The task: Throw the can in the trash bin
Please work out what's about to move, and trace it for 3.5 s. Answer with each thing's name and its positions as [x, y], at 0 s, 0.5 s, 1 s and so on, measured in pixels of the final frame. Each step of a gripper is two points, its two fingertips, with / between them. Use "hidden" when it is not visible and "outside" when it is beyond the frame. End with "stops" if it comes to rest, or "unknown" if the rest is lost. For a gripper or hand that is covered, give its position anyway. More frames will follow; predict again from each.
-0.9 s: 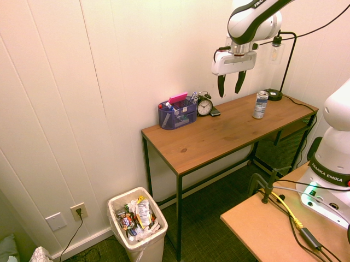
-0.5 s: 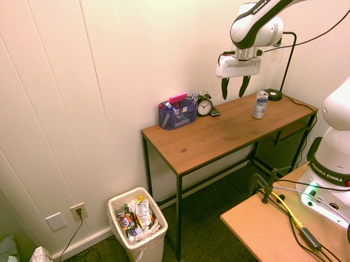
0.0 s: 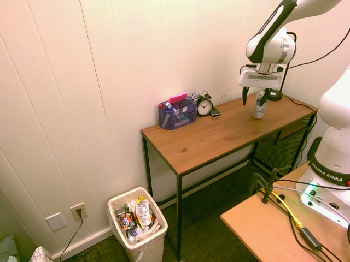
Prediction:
silver and blue can: [260, 105] [260, 105] [260, 105] [259, 104] [244, 96] [202, 91] [154, 116] [132, 136]
robot gripper: [244, 106]/[260, 106] [253, 102]/[270, 103] [254, 101]/[269, 102] [254, 101]/[266, 101] [239, 94]/[251, 94] [197, 89]/[210, 88] [147, 115]/[161, 111] [123, 126]/[138, 120]

